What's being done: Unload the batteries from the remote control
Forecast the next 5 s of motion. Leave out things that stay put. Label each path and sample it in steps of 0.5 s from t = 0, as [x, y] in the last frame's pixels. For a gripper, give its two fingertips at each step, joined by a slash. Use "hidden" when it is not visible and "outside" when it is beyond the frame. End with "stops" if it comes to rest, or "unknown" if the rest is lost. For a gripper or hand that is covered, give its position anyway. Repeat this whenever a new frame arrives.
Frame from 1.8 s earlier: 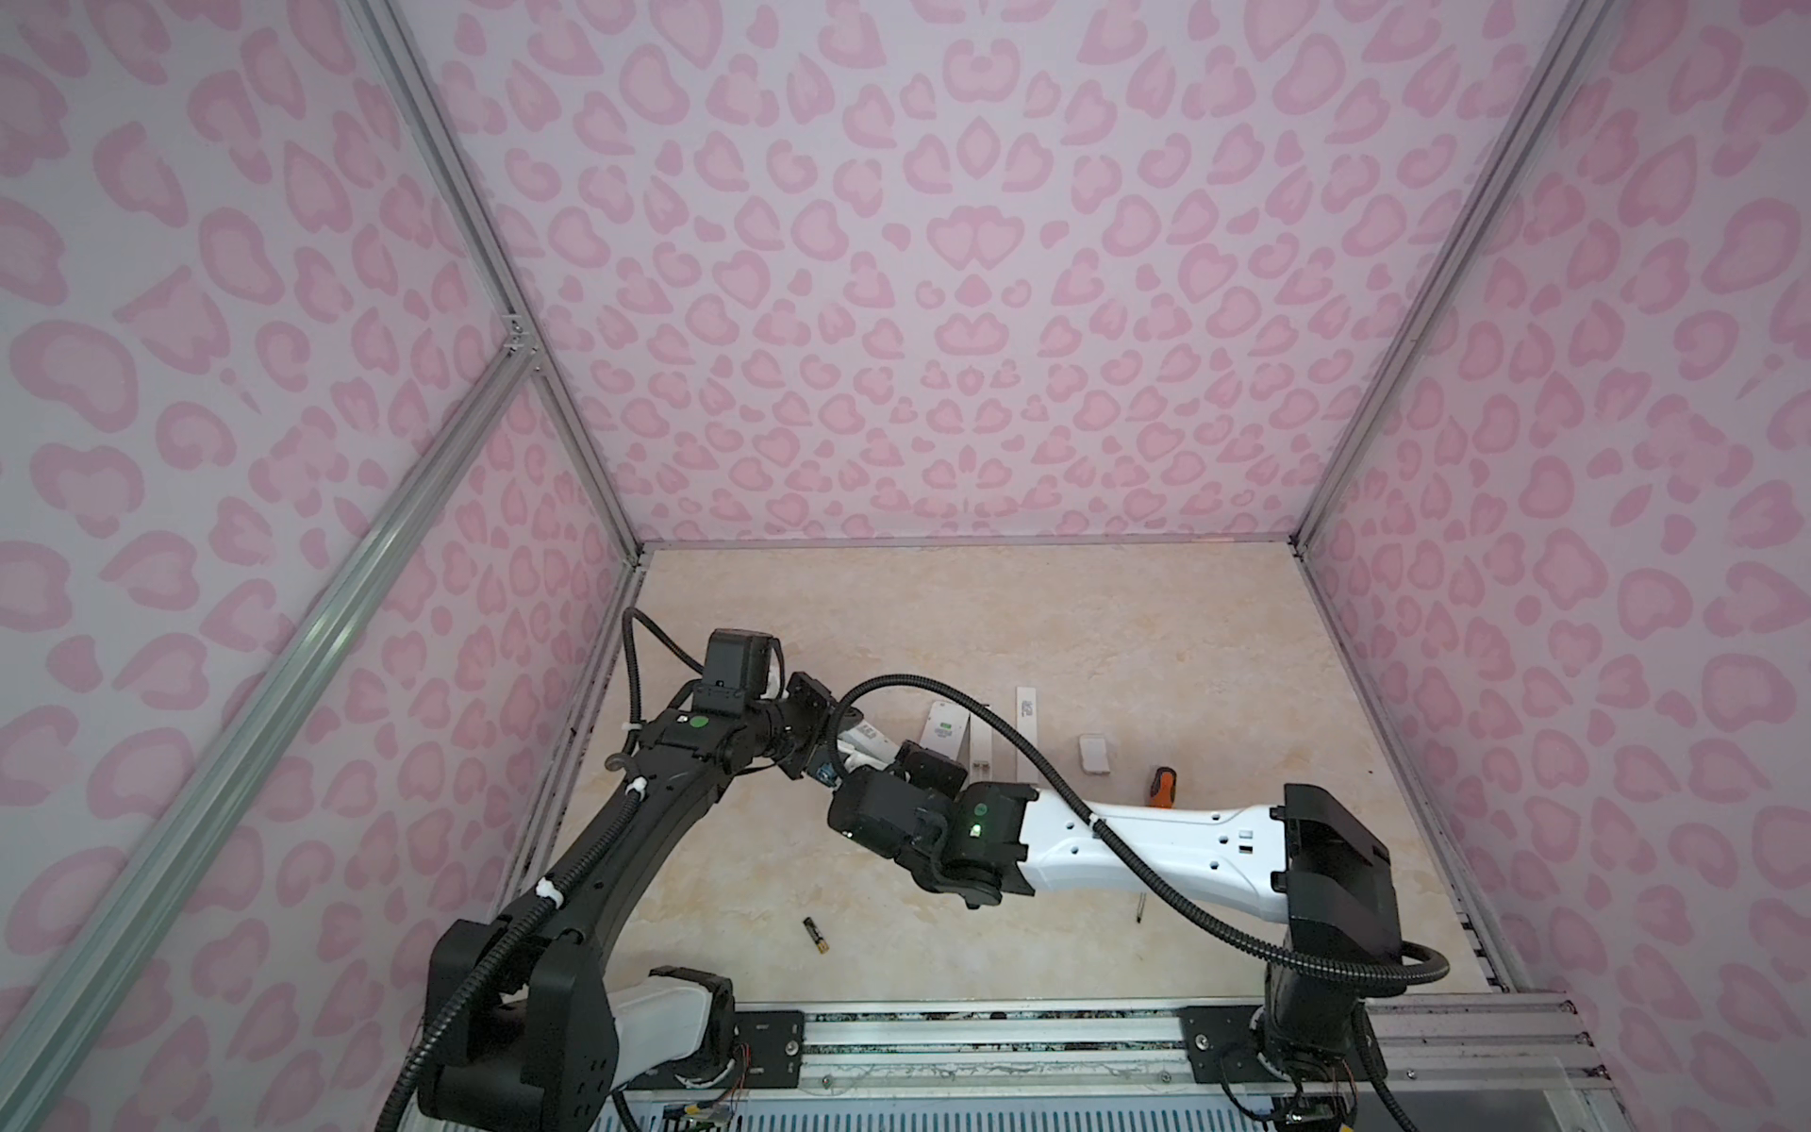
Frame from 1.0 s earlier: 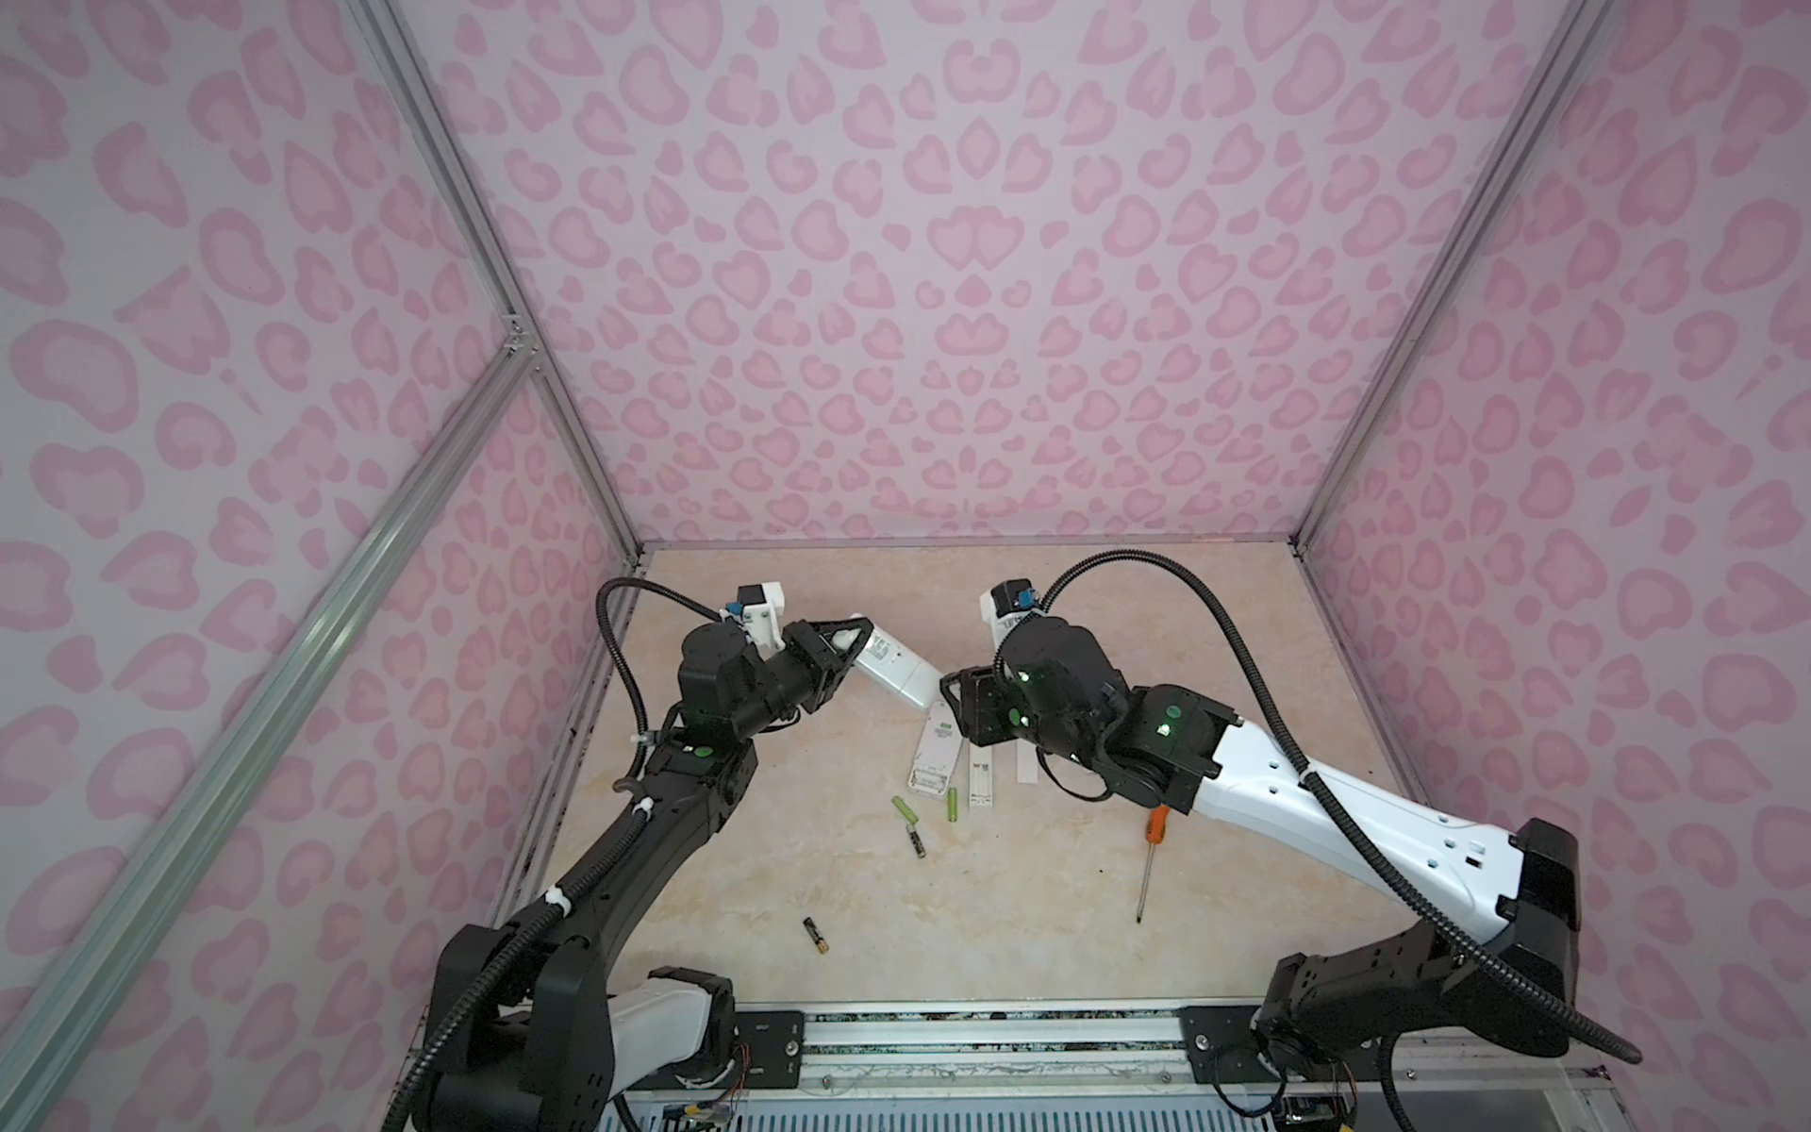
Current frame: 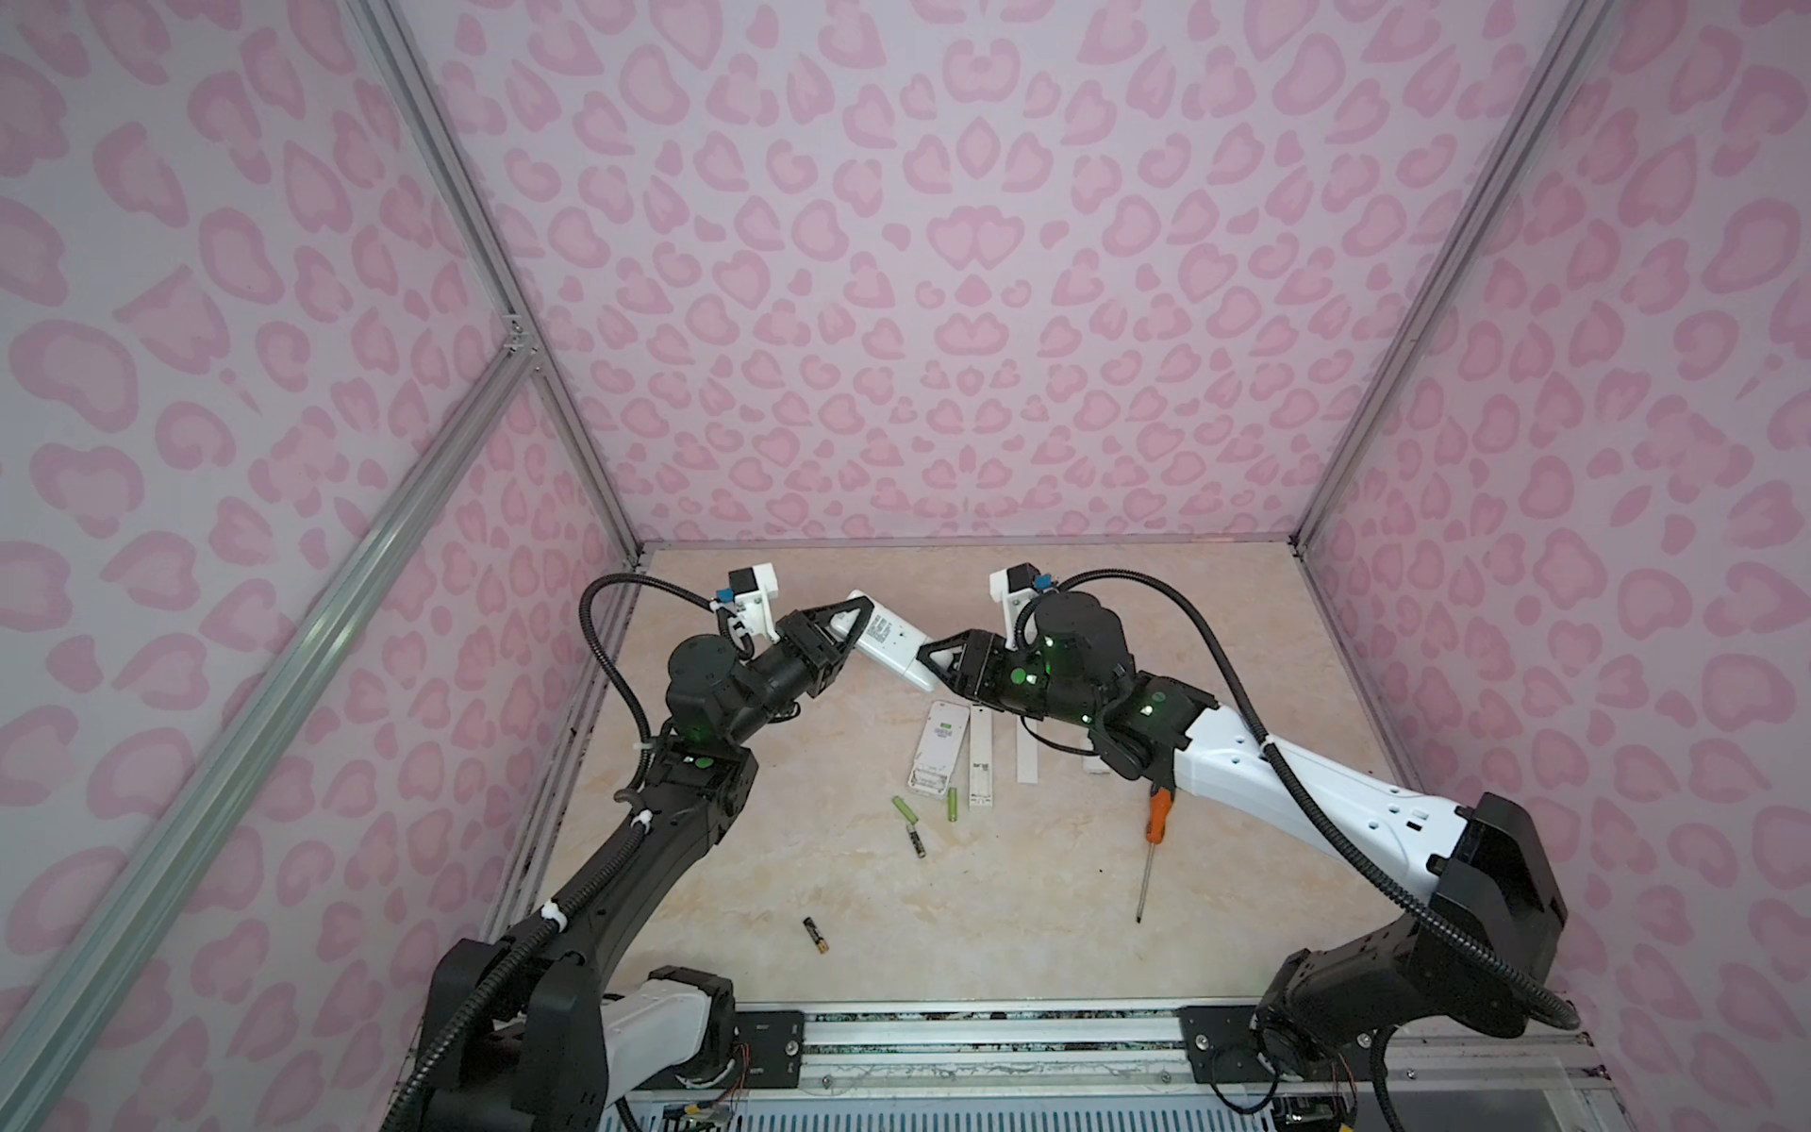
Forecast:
white remote control: [894, 645] [896, 649] [895, 653] [893, 657] [891, 665] [899, 695] [911, 734] [903, 741] [887, 732] [852, 756] [837, 762]
white battery cover: [928, 671] [930, 675] [929, 676] [931, 678] [937, 680] [950, 704] [962, 740] [967, 751] [1006, 766] [1041, 829] [1043, 829]
green battery: hidden hidden hidden hidden [917, 690] [925, 718] [936, 757] [929, 766] [912, 757] [874, 778] [861, 779]
robot's left gripper: [870, 608]/[872, 604] [869, 612]/[871, 608] [867, 616]/[869, 612] [863, 622]/[865, 617] [867, 633]/[869, 628] [876, 647]/[878, 641] [894, 706]/[898, 701] [897, 715]/[901, 709] [872, 696]/[874, 691] [840, 727]/[843, 721] [823, 742]/[839, 724]
robot's right gripper: [922, 653]/[941, 661] [931, 662]/[952, 672] [939, 663]/[948, 668] [935, 657]/[938, 659] [930, 659]/[931, 660] [935, 675]/[936, 676] [954, 743]/[955, 743] [950, 743]/[950, 744] [1005, 776]/[1006, 776] [1018, 823]/[1036, 818] [1054, 787]/[1091, 783]

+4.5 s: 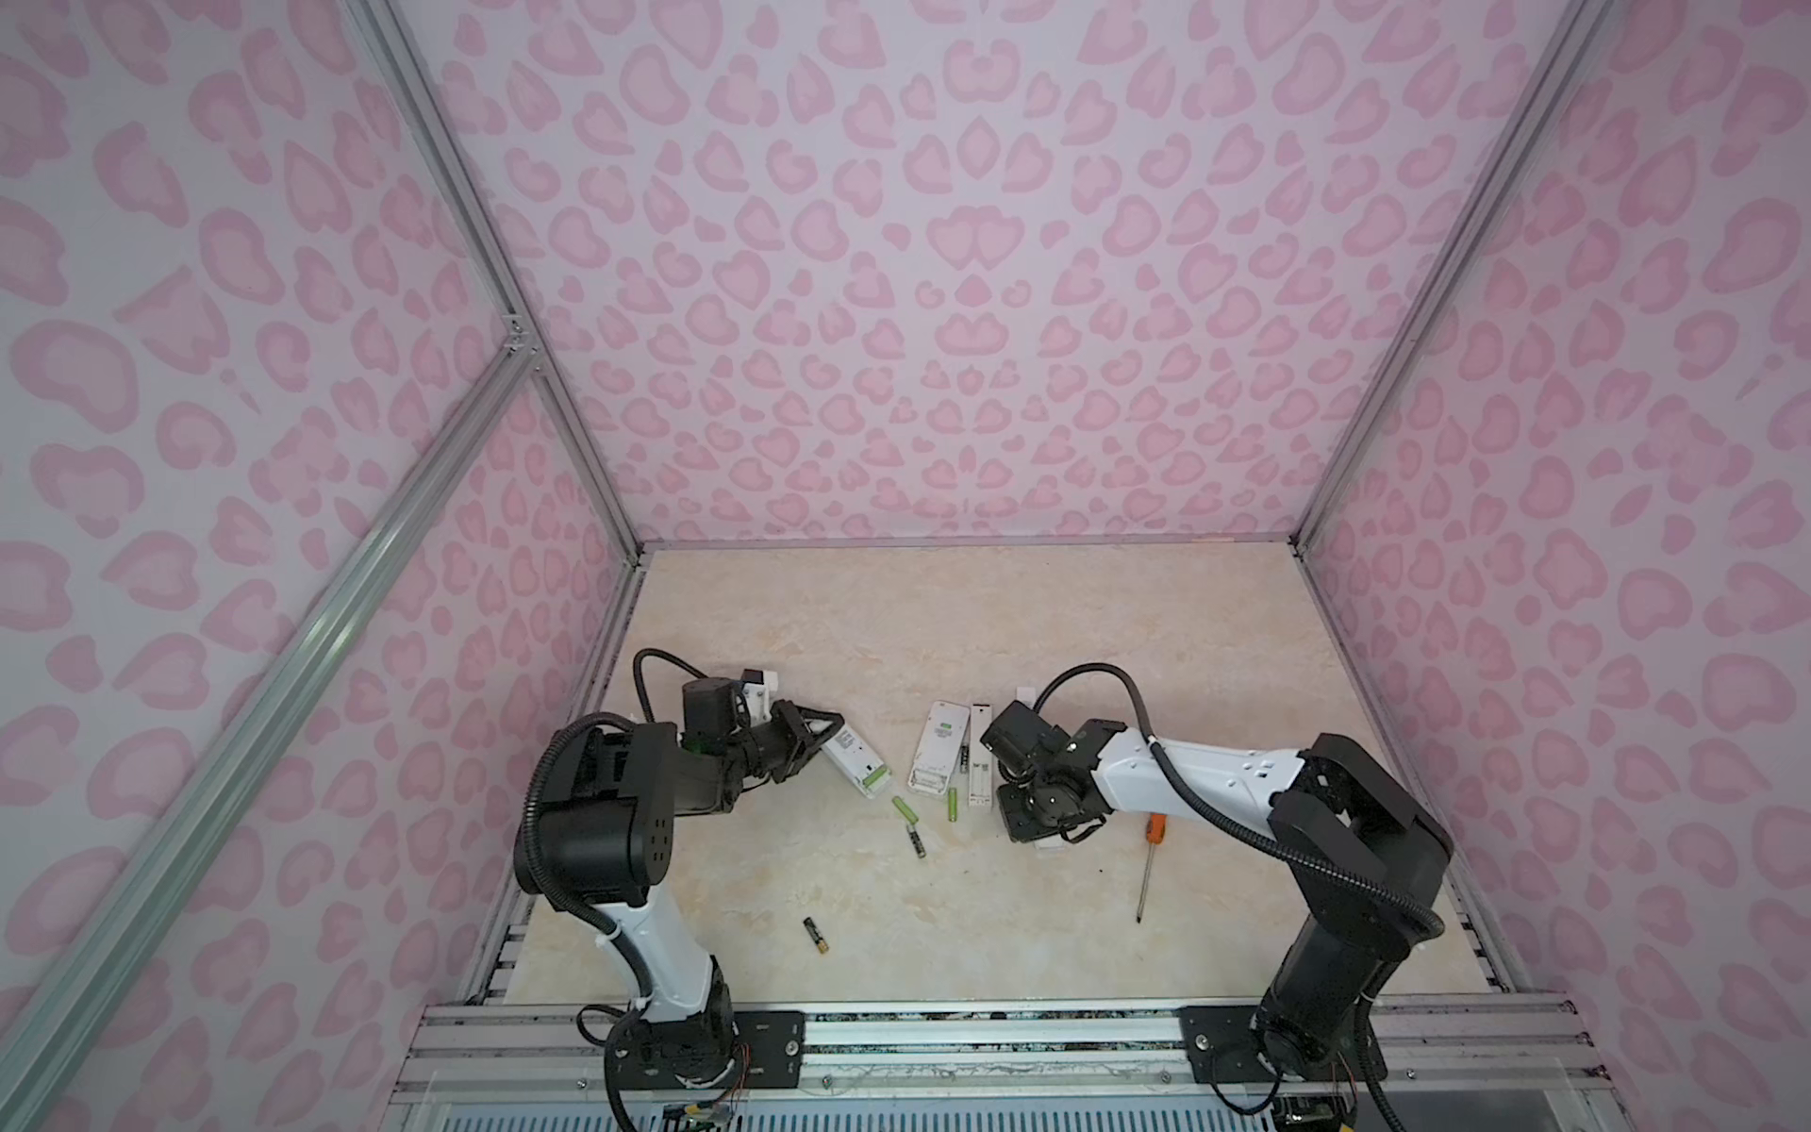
white remote control: [852, 756] [837, 762] [821, 768] [815, 774] [834, 778] [841, 776] [848, 775] [850, 775] [826, 753] stops
orange-handled screwdriver: [1152, 838] [1152, 838] [1152, 838] [1154, 836] [1116, 815] [1004, 773] [908, 739] [862, 719] [877, 713] stops
robot's left gripper: [840, 727]/[843, 721] [823, 742]/[839, 724] [779, 747]/[818, 717] [778, 764]/[816, 742] [768, 772]/[824, 740] [790, 764]/[844, 733] [822, 746]/[863, 721] [826, 748]/[863, 720] [797, 749]/[839, 715] [796, 766]/[830, 738] [795, 781]/[847, 750]
robot's right gripper: [1018, 823]/[1036, 818] [1054, 787]/[1091, 783] [1163, 815]/[1206, 827] [1148, 810]/[1182, 821] [1159, 793]/[1164, 795] [1038, 730]/[1046, 730] [898, 717]/[906, 716] [856, 692]/[863, 691] [876, 691]/[883, 690] stops

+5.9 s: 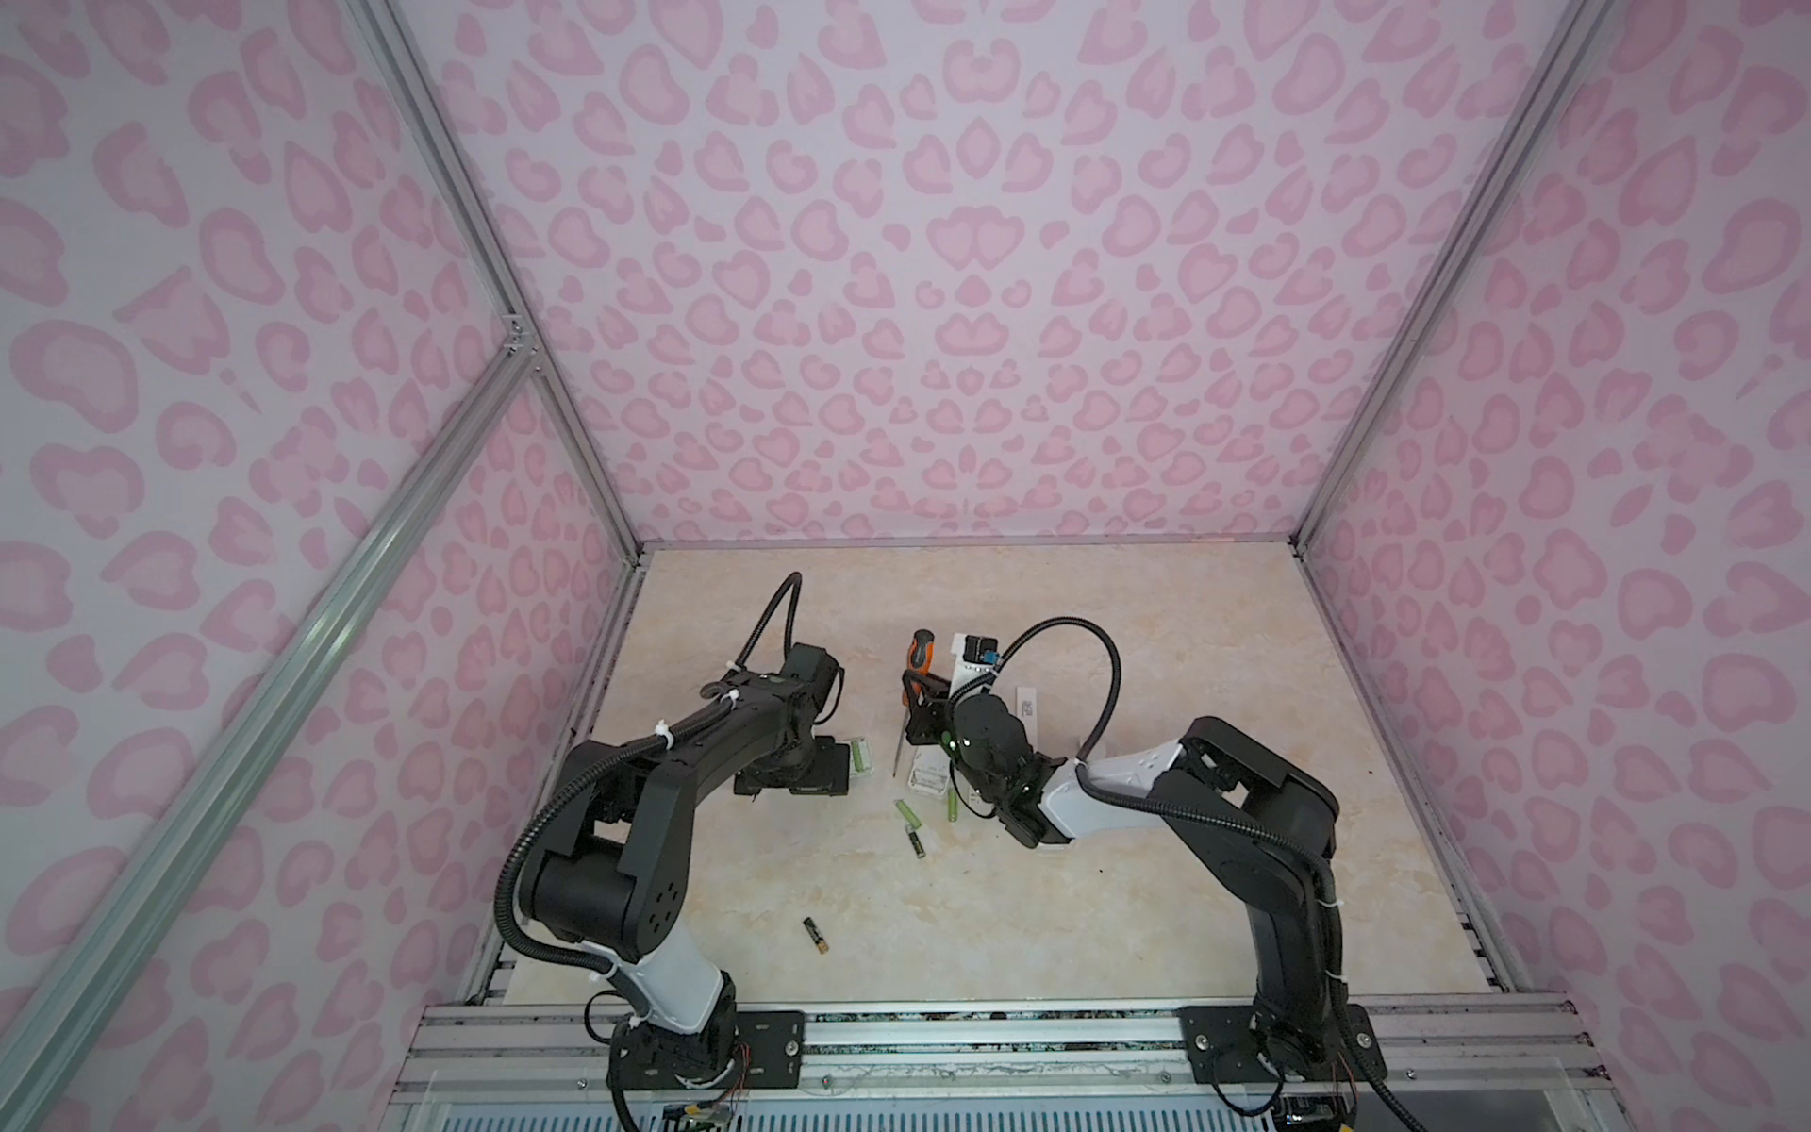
orange-handled screwdriver: [911, 696] [916, 672] [900, 671] [897, 671] [872, 682] [871, 689] stops
robot's left gripper: [764, 786]/[831, 785] [784, 730]/[854, 734] [858, 711]/[899, 732] [898, 721]/[899, 721] [864, 729]/[866, 730] [860, 738]/[862, 739] [818, 722]/[865, 745] [742, 781]/[783, 748] [755, 787]/[785, 753] [768, 785]/[794, 756] [783, 779]/[804, 756]
robot's right gripper: [910, 674]/[917, 674] [919, 647]/[926, 647] [897, 649]/[901, 649] [896, 645]/[899, 644] [904, 636]/[933, 638] [859, 651]/[889, 652] [863, 657]/[877, 657] stops

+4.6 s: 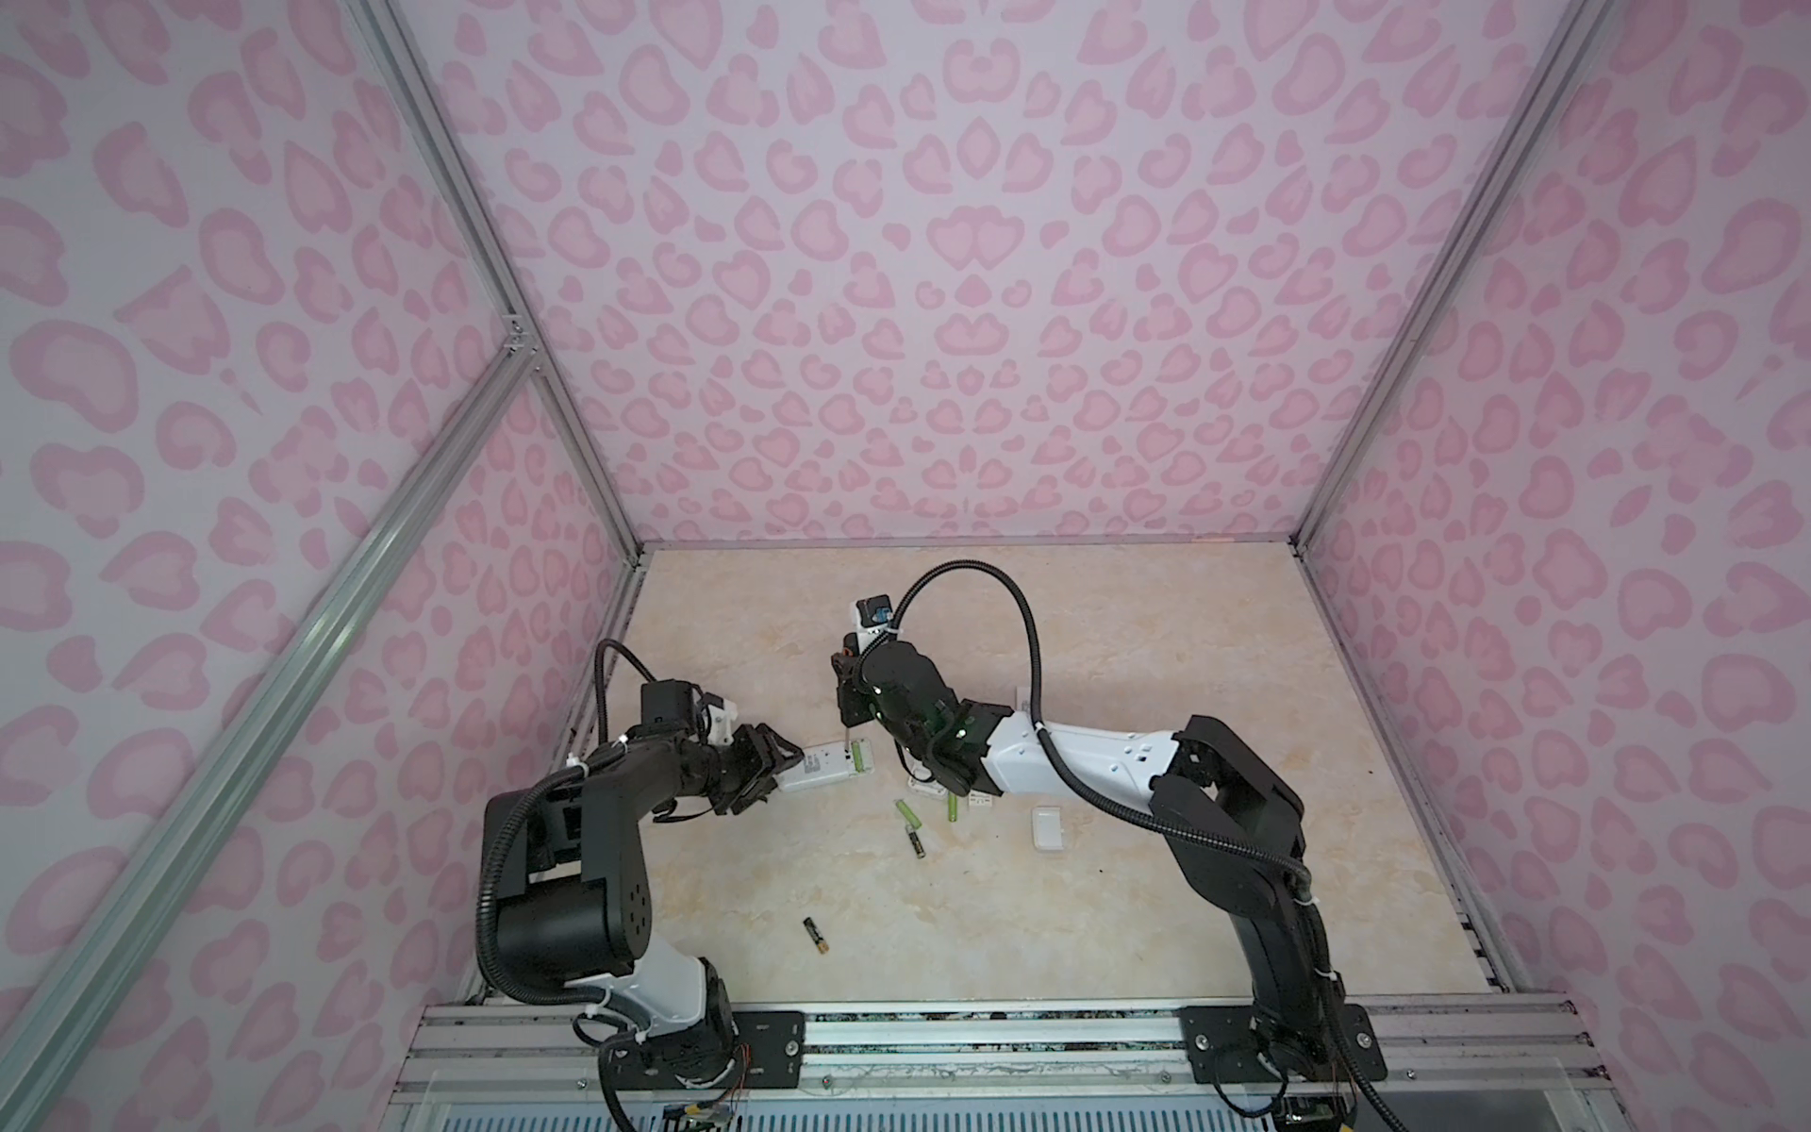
orange-handled screwdriver: [852, 696] [866, 693] [880, 696] [894, 699] [902, 697] [907, 694] [880, 688] [876, 691] stops
robot's right gripper: [838, 656]/[855, 651] [856, 657]/[873, 653] [874, 656]/[890, 655] [899, 657]/[913, 660] [899, 658]/[914, 661] [905, 657]/[920, 659] [871, 643]/[888, 641] [870, 652]/[886, 649] [864, 655]/[880, 652] [835, 669]/[852, 662] [887, 656]/[903, 656]

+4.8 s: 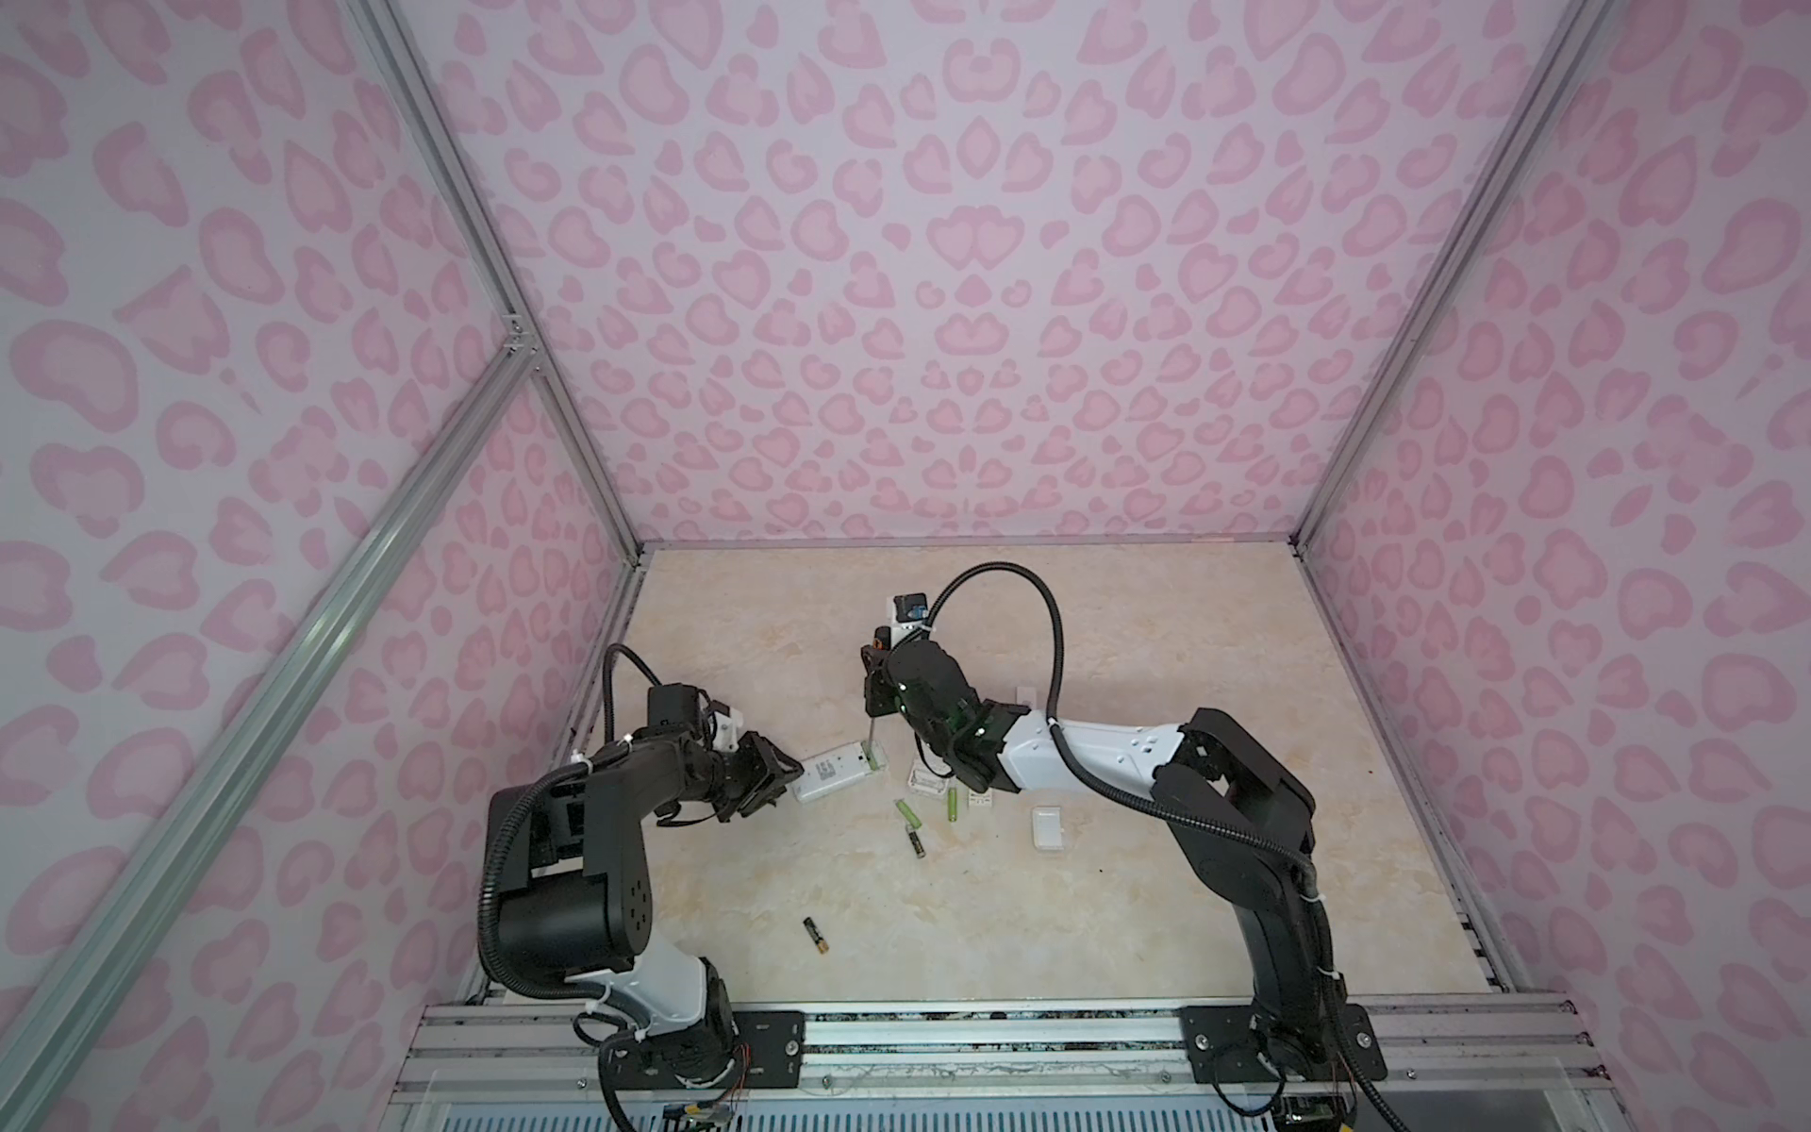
orange-handled screwdriver: [874, 691] [867, 713] [869, 724] [881, 704] [903, 694] [890, 705] [868, 721] [845, 736] stops
green battery: [869, 756] [878, 778] [883, 788] [883, 787] [876, 796] [869, 800] stops
robot's left gripper: [786, 789]/[802, 771] [786, 789]/[802, 771] [786, 793]/[803, 775] [785, 811]/[801, 795] [824, 792]/[838, 777] [836, 766]/[849, 752] [822, 790]/[836, 775] [824, 836]/[838, 819] [838, 838]/[853, 822] stops
robot's right gripper: [866, 656]/[882, 653] [868, 662]/[885, 660] [853, 681]/[870, 676] [869, 656]/[886, 653] [890, 650]/[906, 646] [870, 665]/[883, 659] [819, 703]/[830, 691] [818, 712]/[827, 698] [815, 725]/[824, 709] stops

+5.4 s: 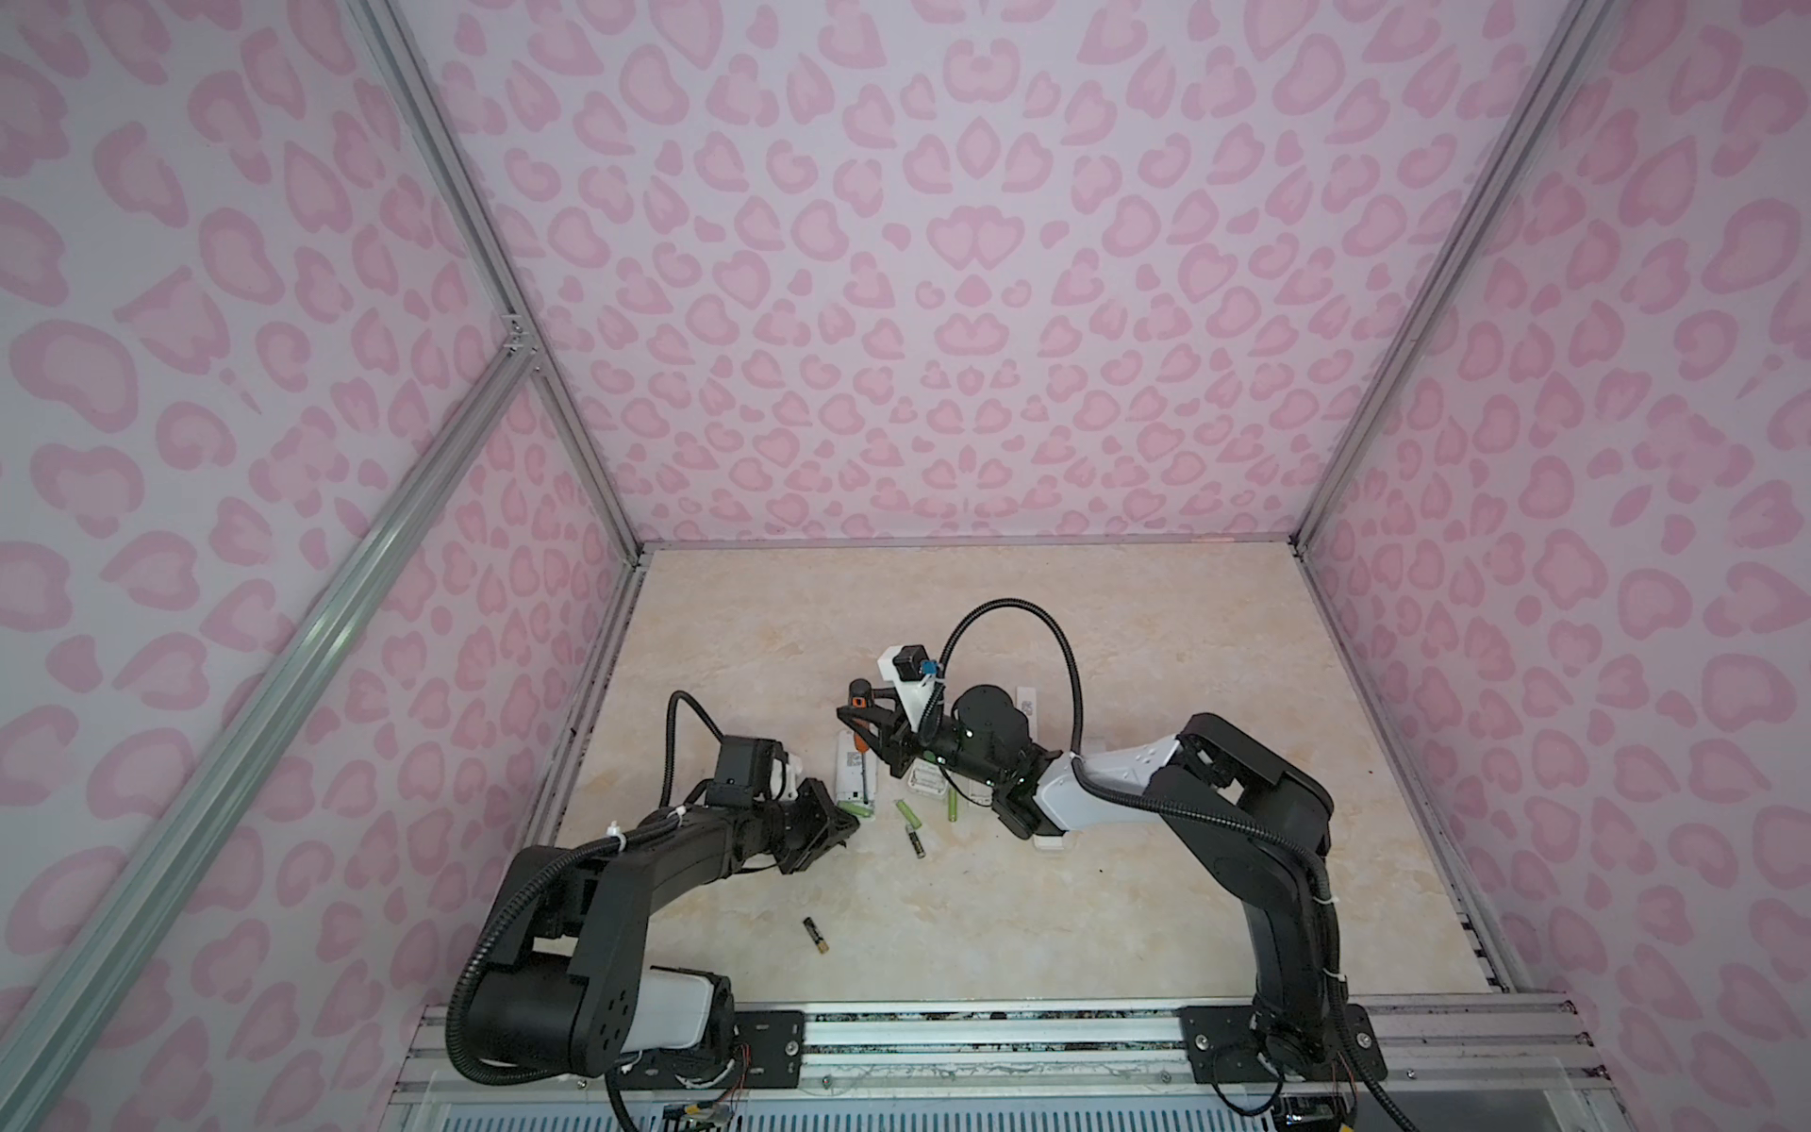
orange-handled screwdriver: [863, 739] [863, 733] [860, 716] [853, 718] [852, 723] [859, 707] [983, 681] [1085, 747] [1159, 820] stops
robot's left gripper: [853, 830]/[855, 828] [854, 819]/[855, 819] [846, 807]/[846, 807] [845, 817]/[845, 816] [837, 809]/[837, 809] [824, 809]/[824, 809] [761, 744]/[767, 740] [737, 753]/[745, 748] [735, 768]/[746, 762] [718, 758]/[737, 748] [686, 651]/[718, 642]
robot's right gripper: [840, 710]/[850, 698] [846, 696]/[856, 687] [844, 679]/[854, 671] [833, 682]/[843, 673] [836, 685]/[845, 678] [842, 666]/[852, 658] [966, 628]/[980, 623] [1131, 707]/[1149, 709] [1145, 780]/[1169, 782] [1151, 746]/[1183, 748] [1201, 668]/[1284, 677]

